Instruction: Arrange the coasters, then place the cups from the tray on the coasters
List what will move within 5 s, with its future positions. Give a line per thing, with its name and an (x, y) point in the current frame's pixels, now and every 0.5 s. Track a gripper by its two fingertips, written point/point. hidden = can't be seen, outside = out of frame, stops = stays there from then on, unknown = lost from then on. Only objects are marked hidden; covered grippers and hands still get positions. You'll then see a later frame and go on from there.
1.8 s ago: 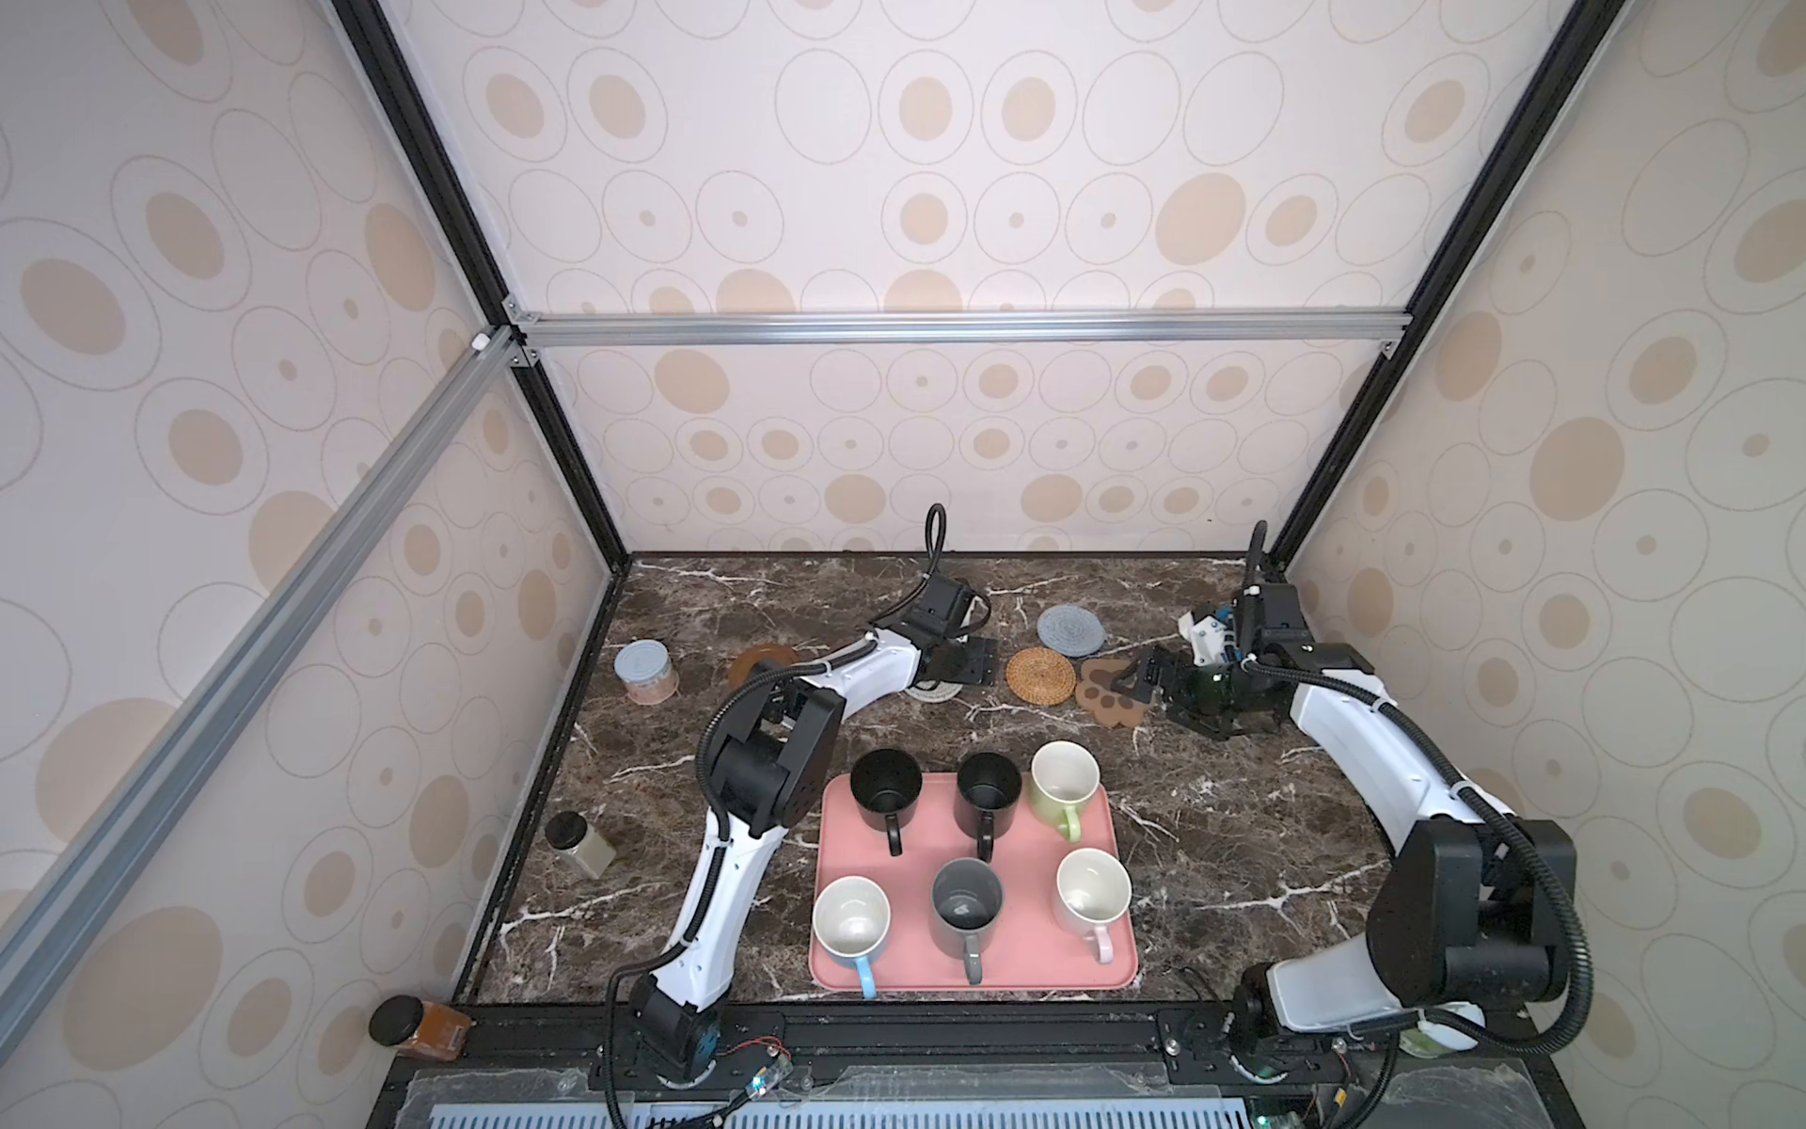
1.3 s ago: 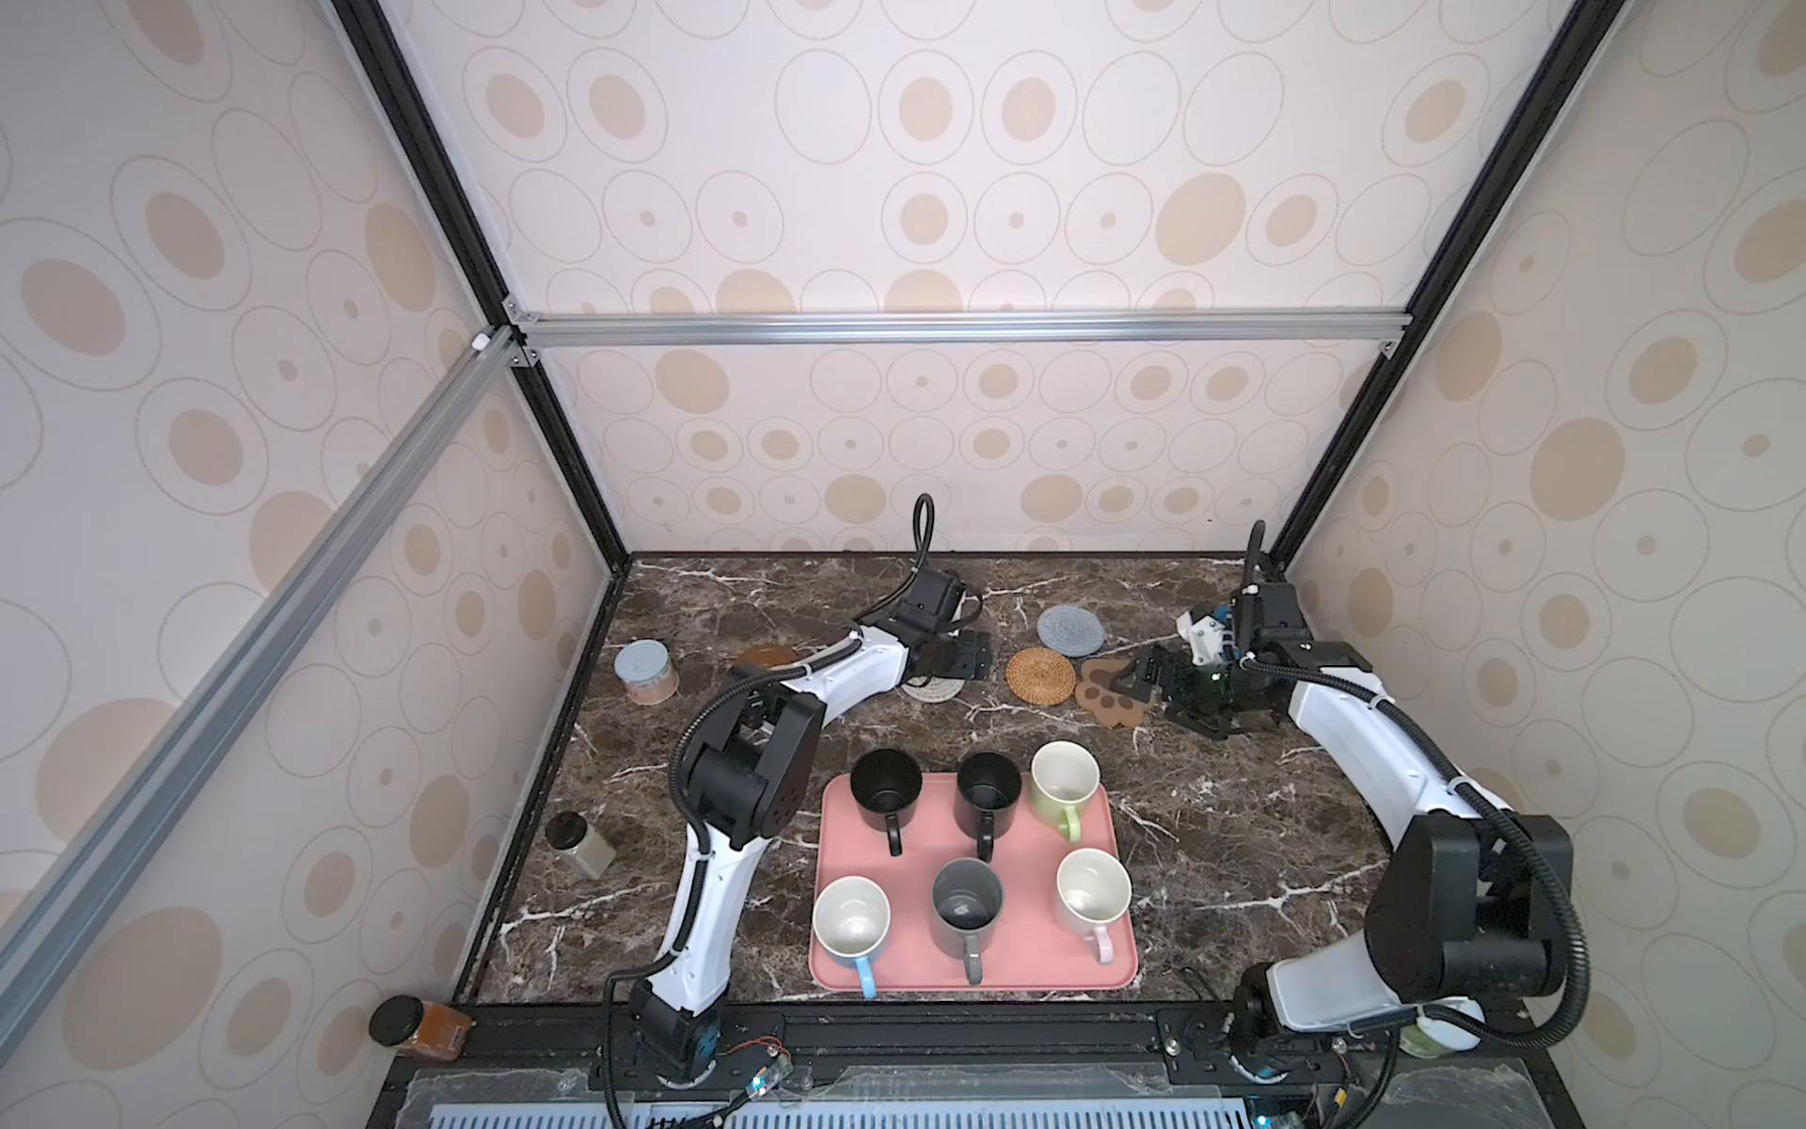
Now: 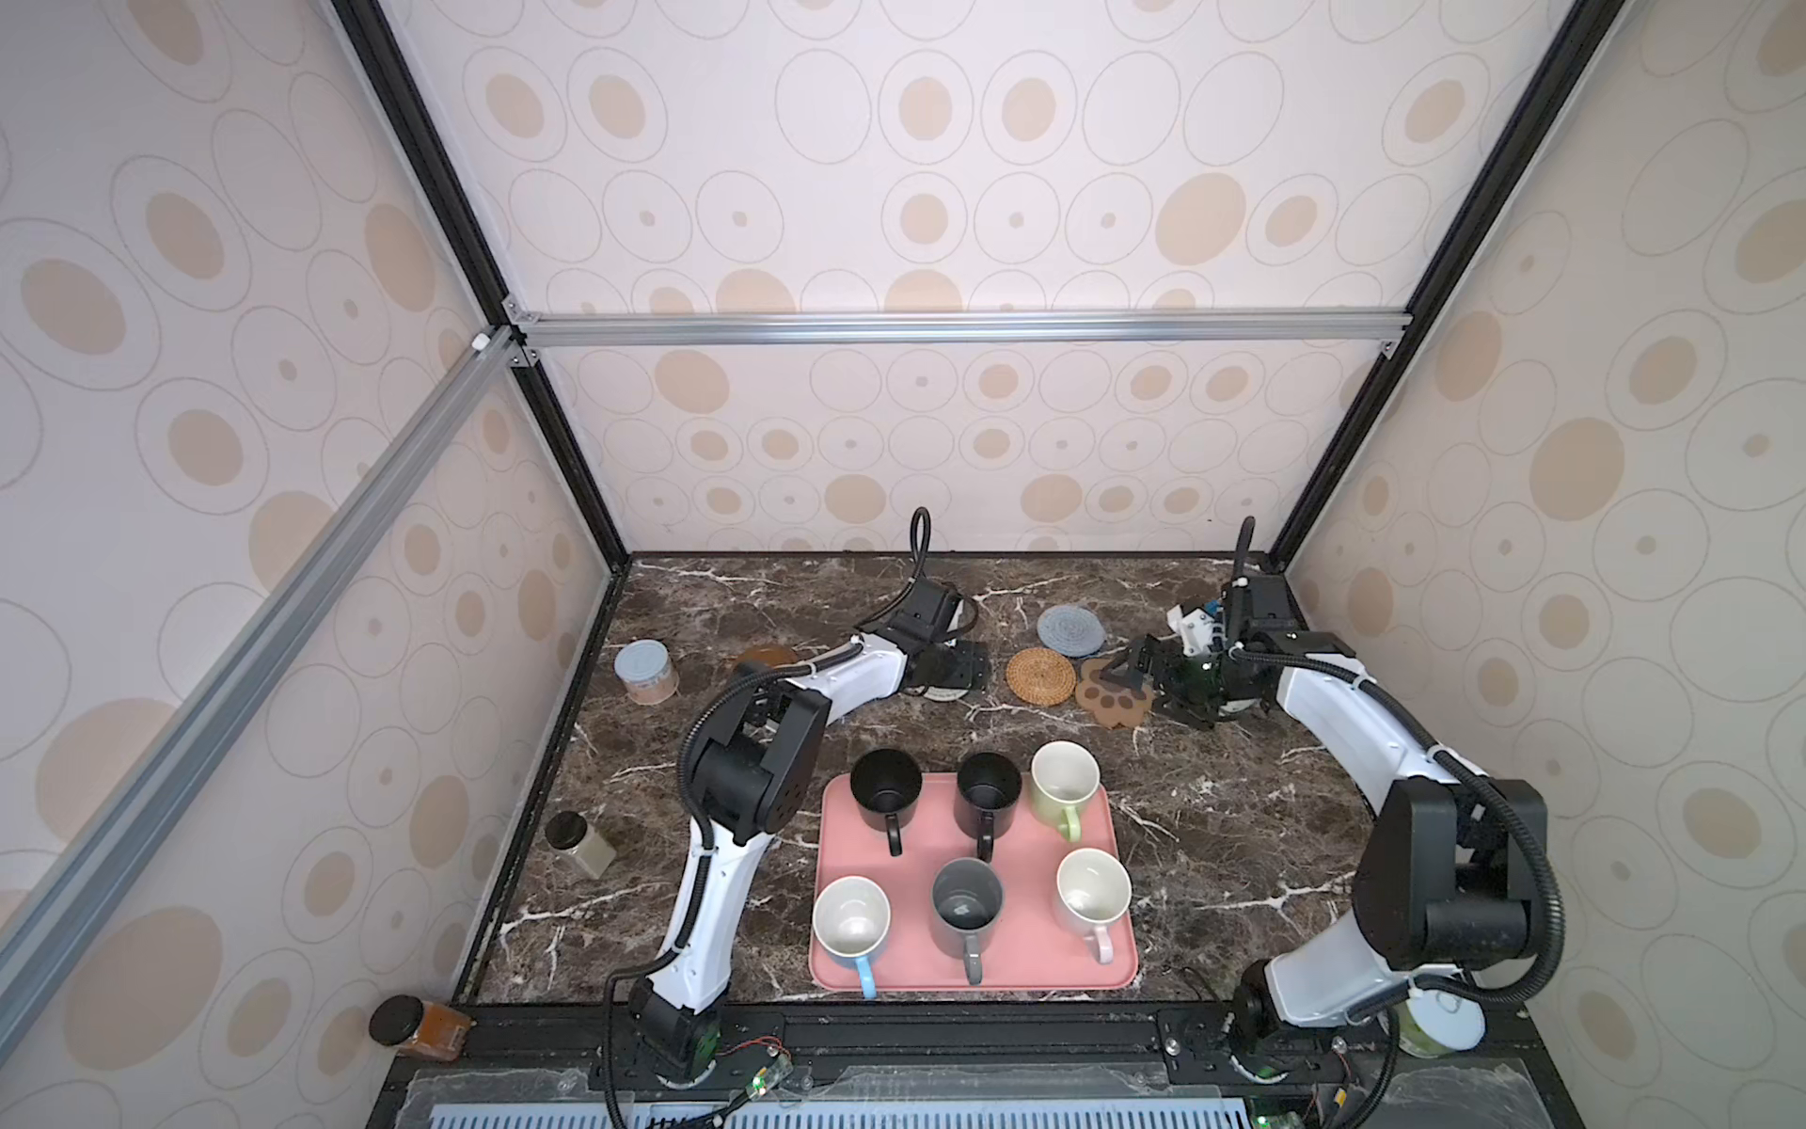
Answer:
robot's left gripper: (945, 669)/(993, 671) (911, 655)/(963, 654) (874, 672)/(928, 666) (860, 690)/(915, 683) stops
robot's right gripper: (1106, 672)/(1152, 701) (1054, 647)/(1097, 672) (1023, 642)/(1062, 667) (998, 649)/(1038, 671) (991, 649)/(1030, 670) (990, 647)/(1029, 670) (986, 644)/(1024, 668) (983, 641)/(1019, 666) (982, 639)/(1019, 665) (990, 627)/(1029, 650) (1024, 645)/(1070, 662)

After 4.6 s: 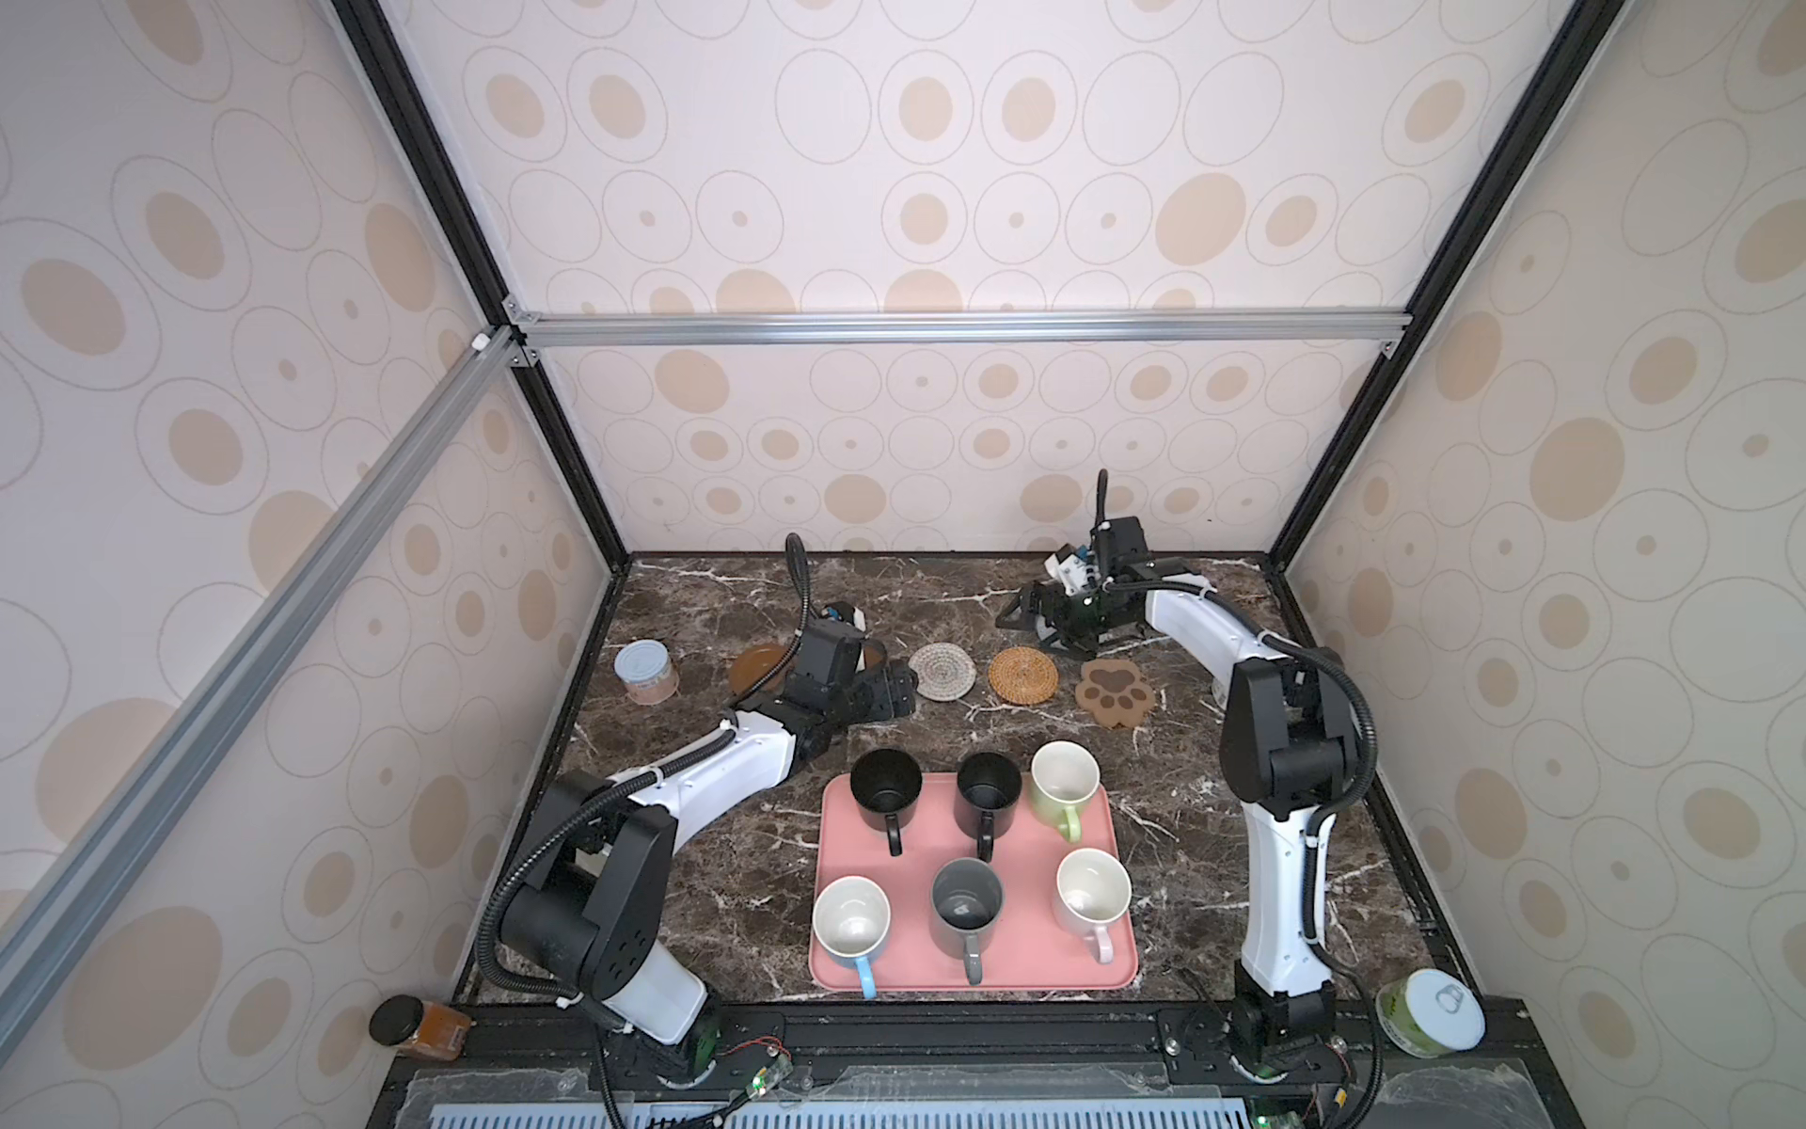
paw-shaped cork coaster: (1118, 692) (1118, 692) (1118, 692) (1136, 687) (1160, 682) stops
blue-gray round coaster: (1070, 629) (1070, 629) (1070, 629) (1070, 629) (1070, 629) (1070, 629) (1070, 629) (1070, 629) (1082, 639) (1095, 660) (1097, 669)
robot's right gripper: (999, 619)/(1040, 641) (1024, 659)/(1070, 676) (1024, 678)/(1070, 697) (1042, 676)/(1089, 694) (1067, 669)/(1116, 686) (1072, 662)/(1120, 682) (1063, 589)/(1101, 617) (1039, 581)/(1074, 611) (1044, 610)/(1086, 635) (1054, 640)/(1101, 661) (1058, 656)/(1105, 676)

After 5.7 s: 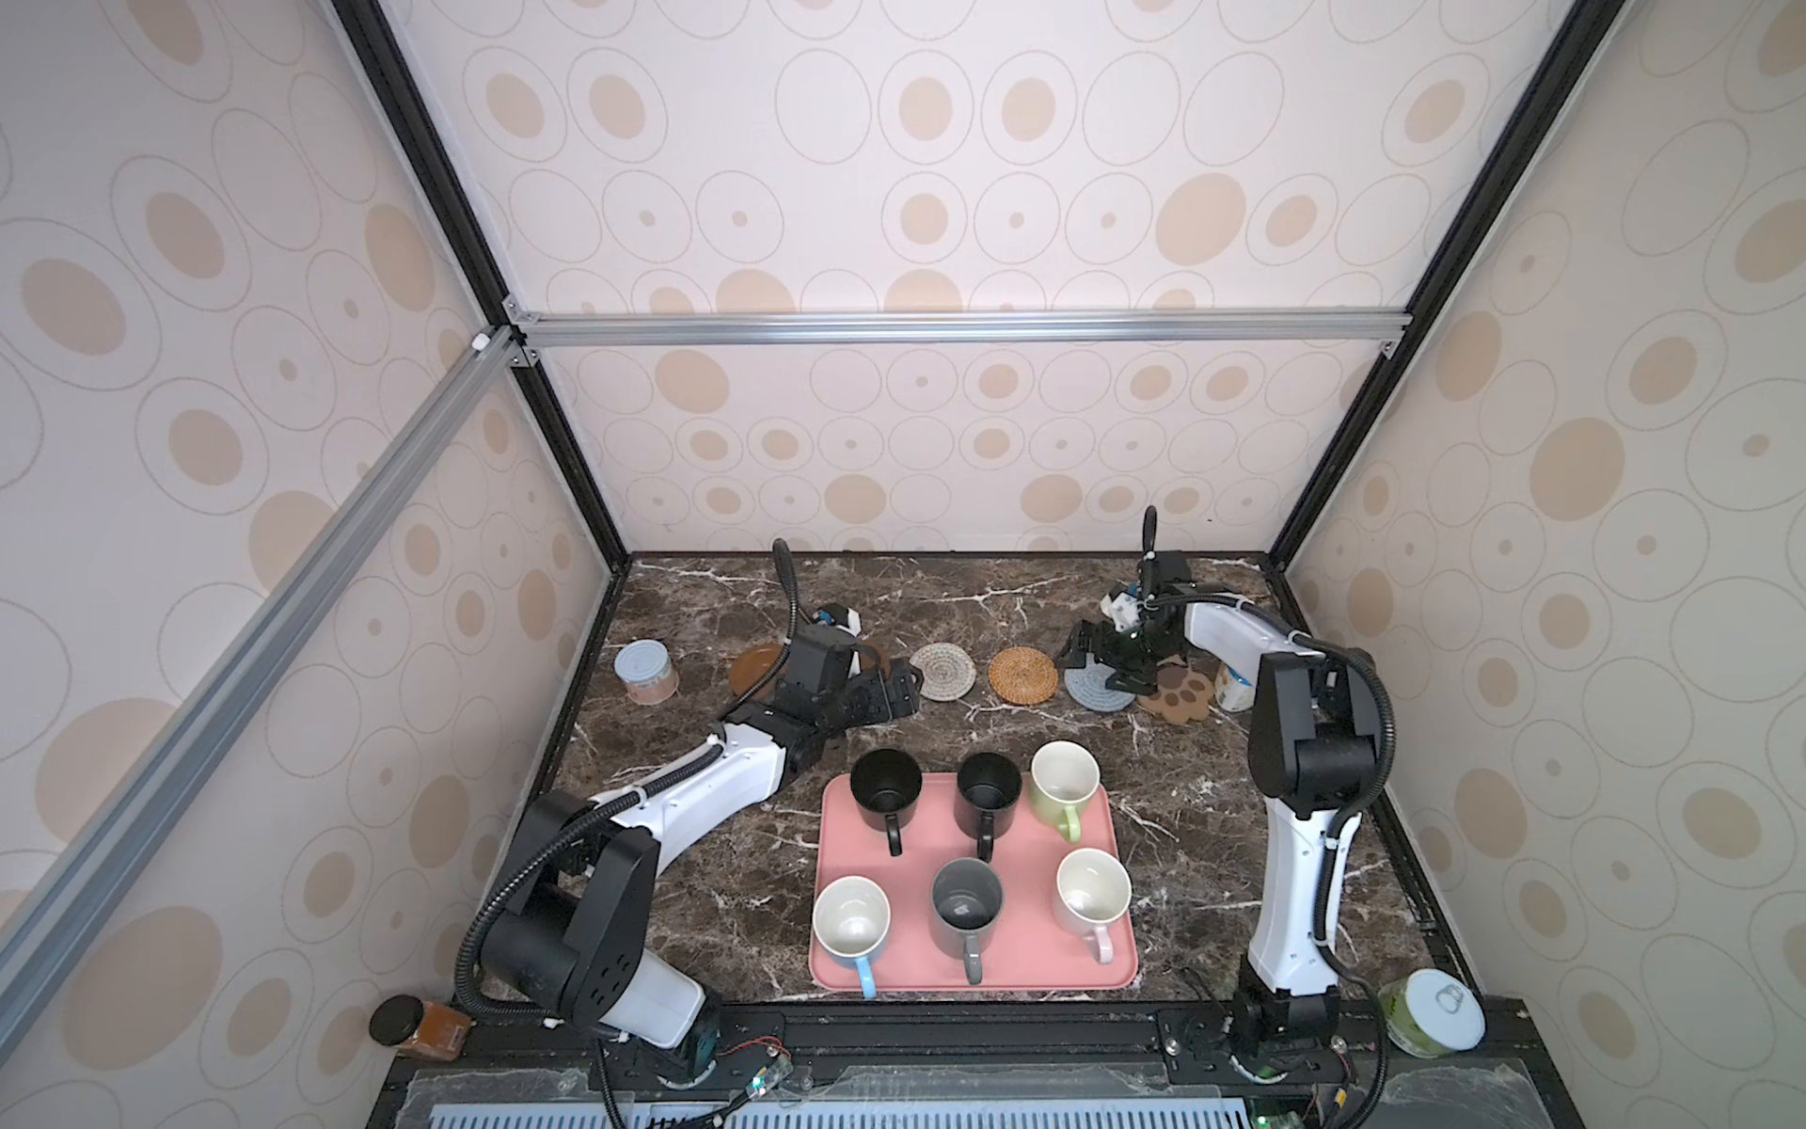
robot's left gripper: (859, 688)/(920, 676) (860, 686)/(920, 674) (859, 693)/(919, 681) (858, 692)/(918, 679) (858, 691)/(918, 678) (857, 690)/(918, 677) (856, 687)/(917, 674) (851, 681)/(913, 669) (827, 674)/(889, 663) (849, 672)/(908, 662) (876, 650)/(932, 640)
robot's right gripper: (1057, 661)/(1105, 681) (1076, 633)/(1128, 650) (1099, 684)/(1152, 707) (1099, 690)/(1151, 715) (1107, 683)/(1159, 707) (1109, 681)/(1162, 705) (1106, 673)/(1157, 698) (1124, 628)/(1179, 652) (1114, 659)/(1177, 676) (1122, 683)/(1187, 701) (1117, 696)/(1181, 714)

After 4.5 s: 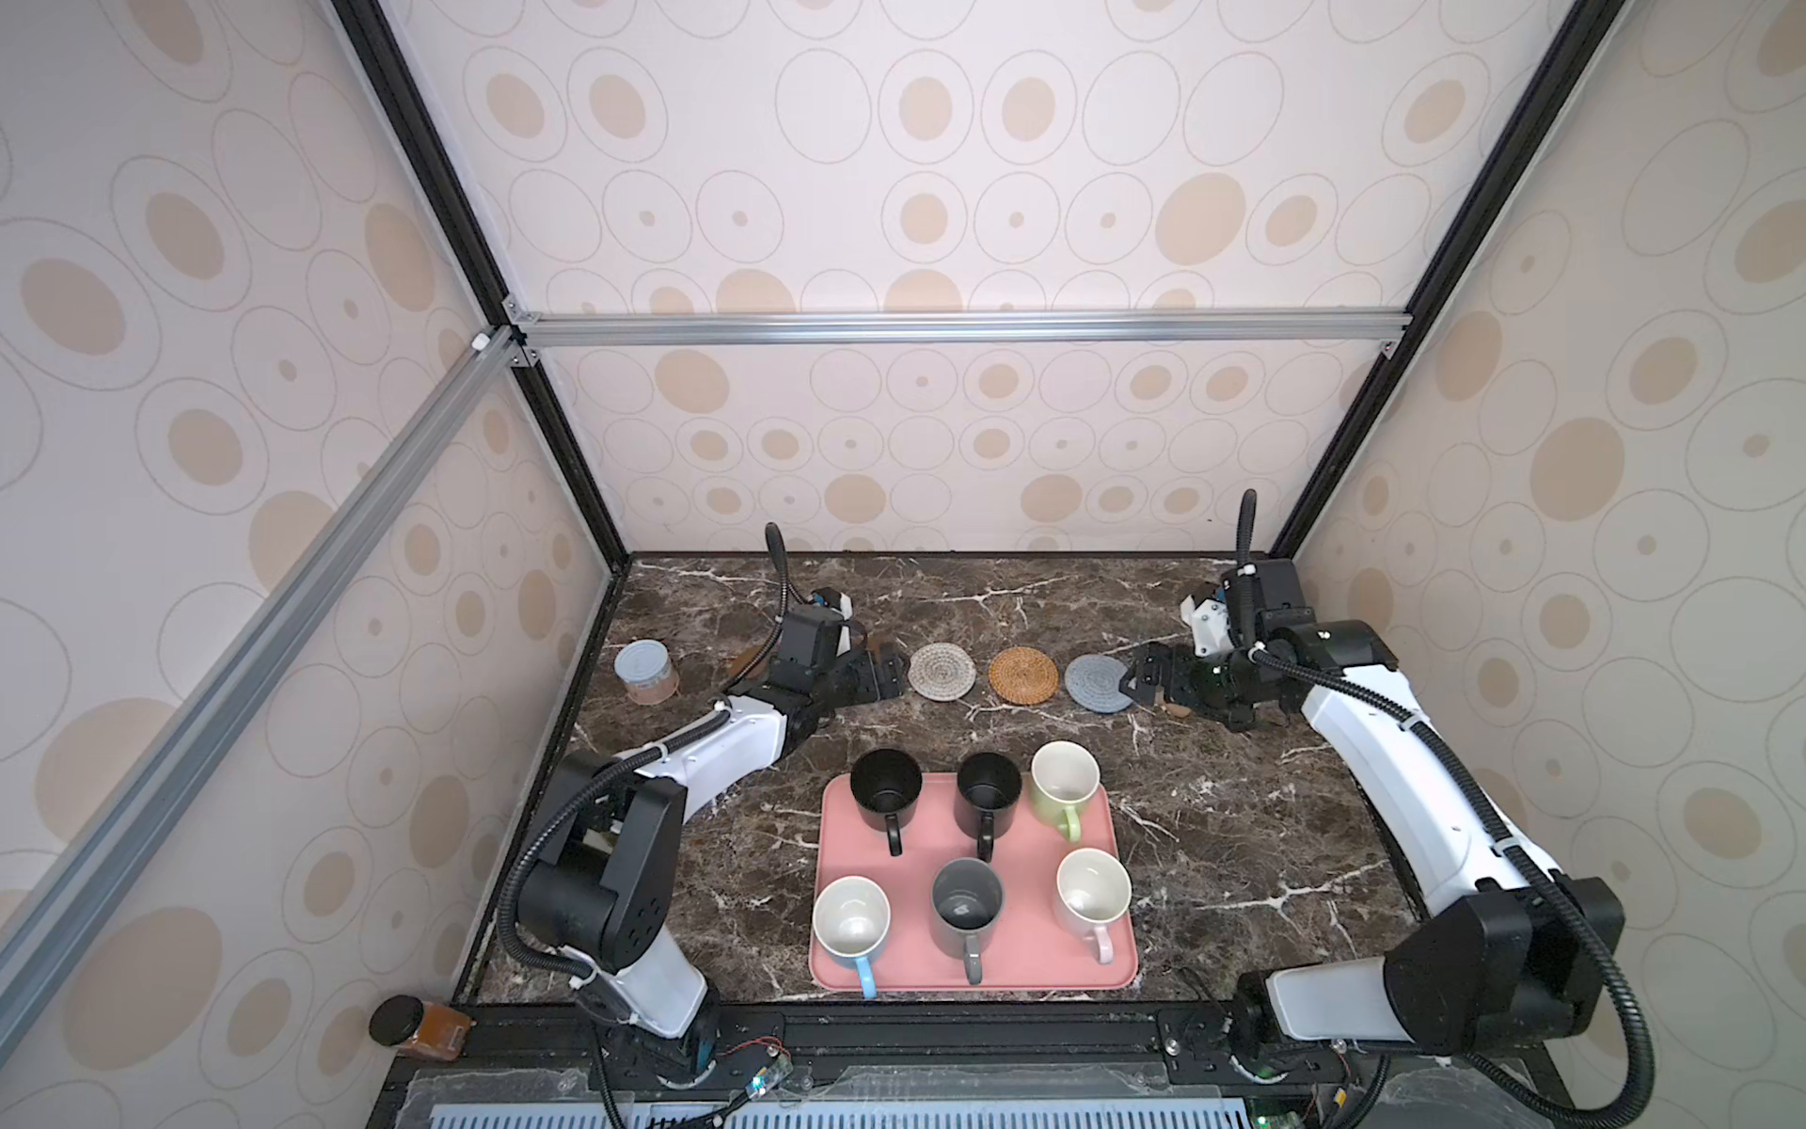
robot's left gripper: (849, 672)/(908, 662) (876, 650)/(932, 640) (923, 653)/(977, 648) (934, 668)/(987, 665) (920, 666)/(975, 664) (919, 662)/(974, 659) (916, 636)/(973, 633) (895, 666)/(954, 661) stops
robot's right gripper: (1122, 683)/(1187, 701) (1117, 696)/(1181, 714) (1097, 685)/(1157, 704) (1088, 680)/(1147, 697) (1082, 677)/(1140, 693) (1061, 648)/(1113, 667) (1018, 646)/(1063, 666) (992, 651)/(1035, 671) (982, 648)/(1024, 667) stops

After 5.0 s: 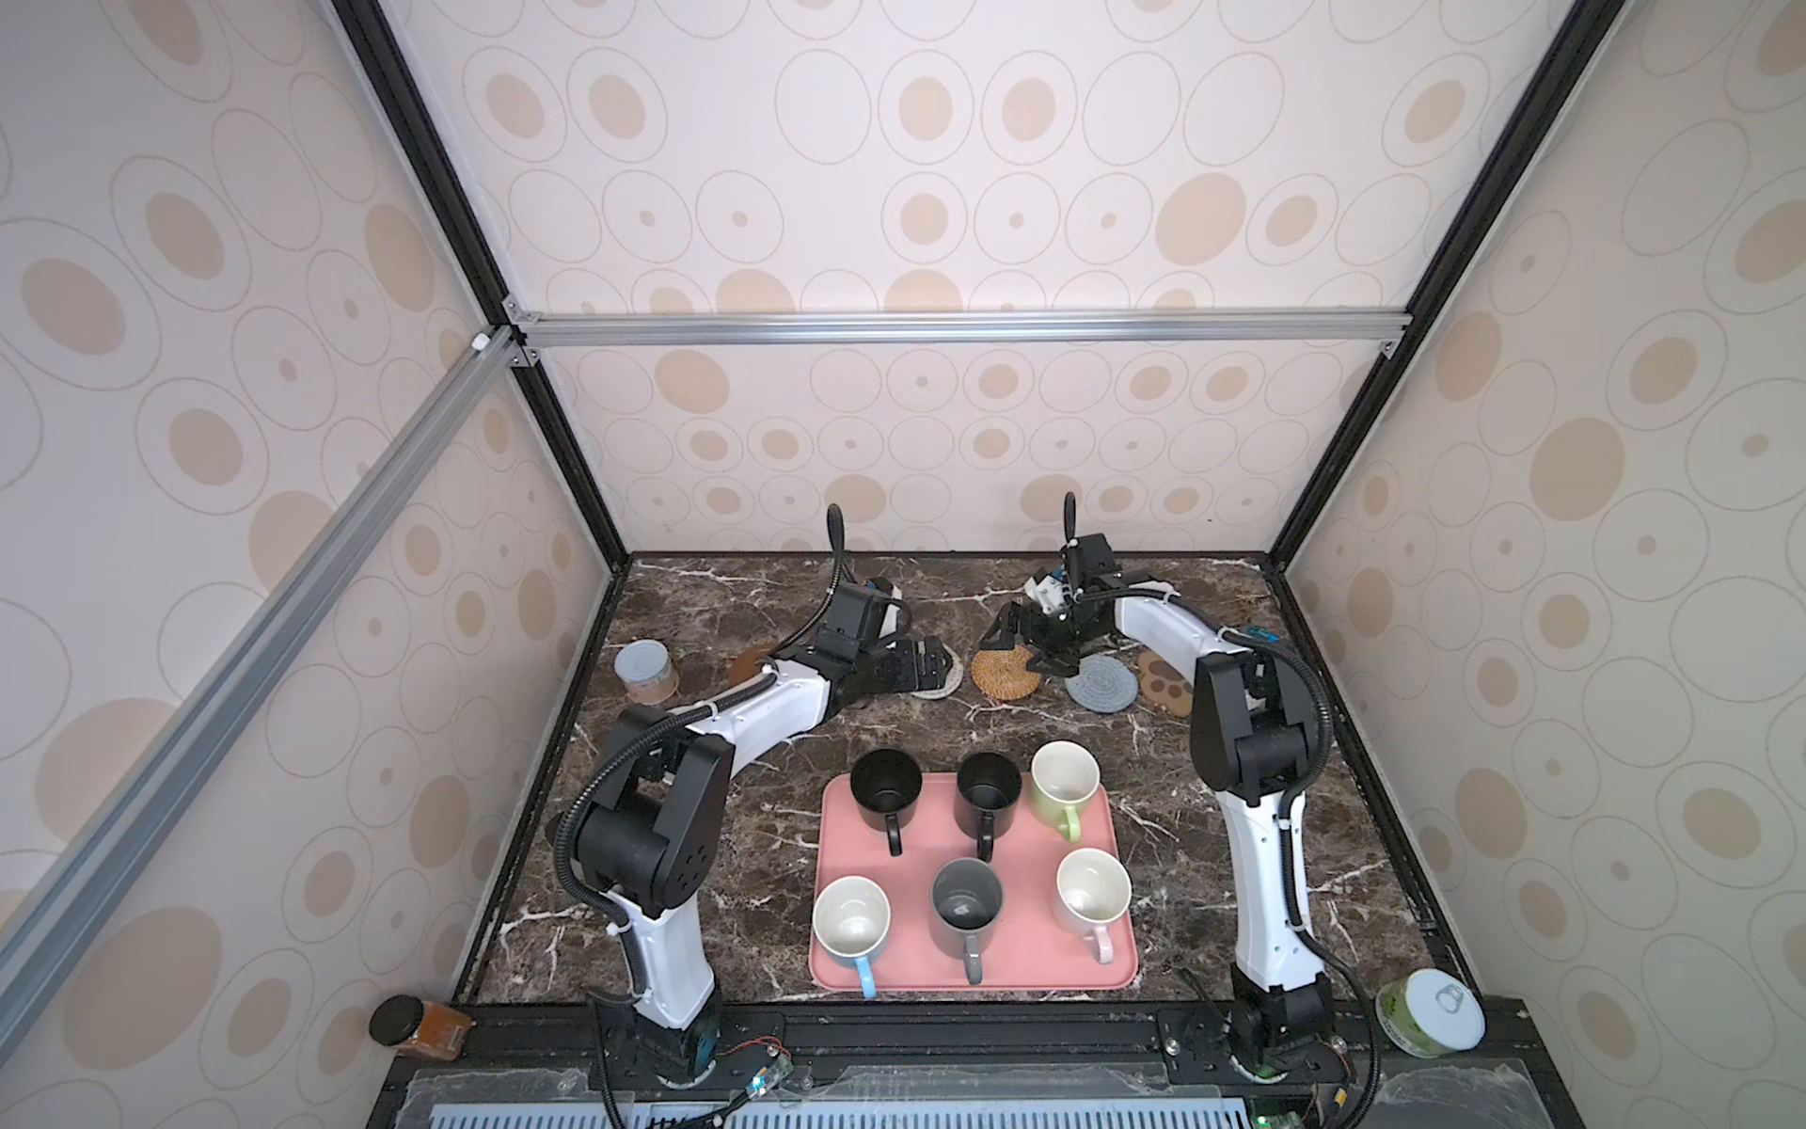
robot's right gripper: (982, 640)/(1025, 661) (1043, 626)/(1088, 648) (1049, 656)/(1092, 680) (1045, 652)/(1087, 677) (1044, 650)/(1085, 675) (1066, 630)/(1113, 653) (1125, 636)/(1185, 649) stops

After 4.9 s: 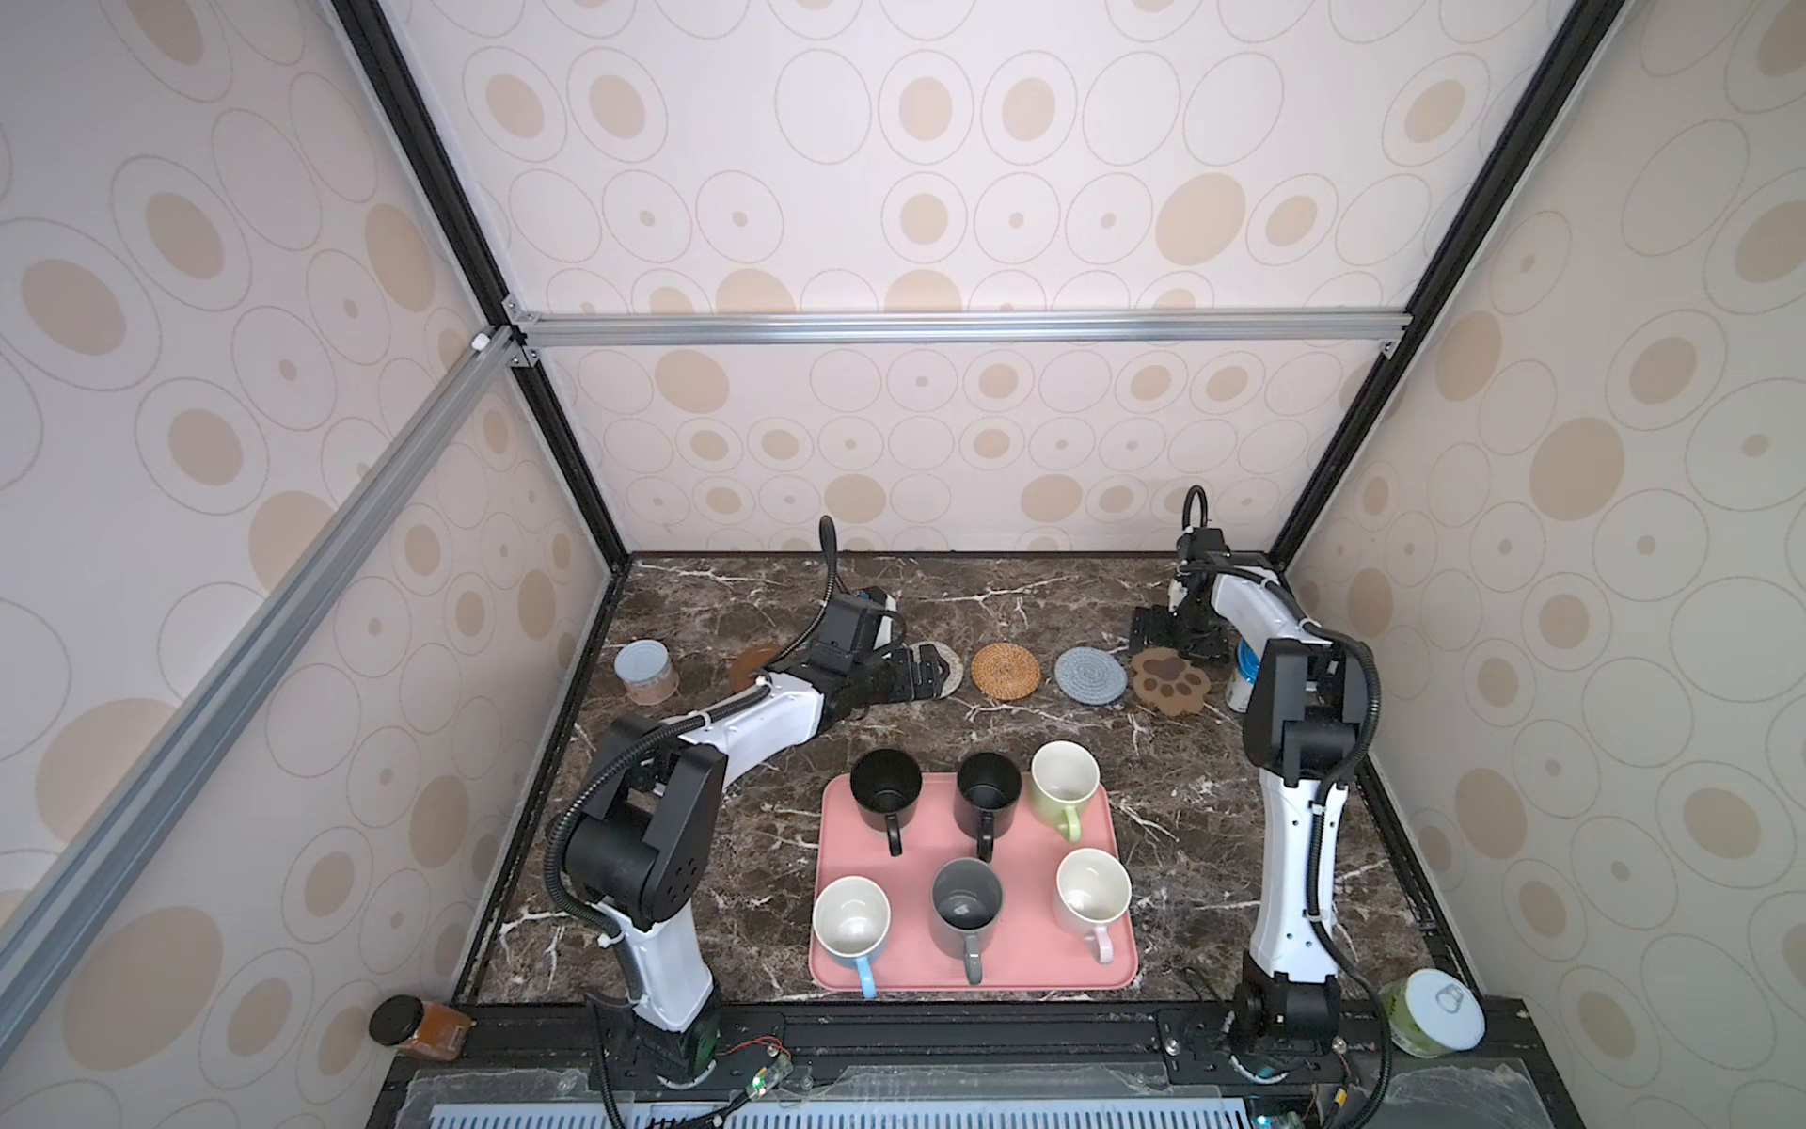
light green mug: (1064, 785) (1064, 785) (1064, 785) (1064, 785) (1064, 785) (1064, 785) (1064, 785) (1064, 785) (1066, 785) (1067, 760) (1103, 717)
robot's left gripper: (889, 677)/(947, 669) (889, 673)/(947, 665) (871, 649)/(933, 641) (820, 652)/(888, 640) (810, 667)/(879, 655) (813, 682)/(880, 669) stops
robot's right gripper: (1135, 645)/(1193, 658) (1137, 638)/(1196, 651) (1144, 593)/(1210, 605) (1107, 707)/(1177, 708) (1069, 794)/(1135, 788) (1054, 807)/(1116, 800) (1048, 815)/(1091, 808) (1062, 823)/(1085, 819) (1070, 821)/(1078, 819) (1072, 797)/(1080, 795) (1106, 756)/(1114, 754)

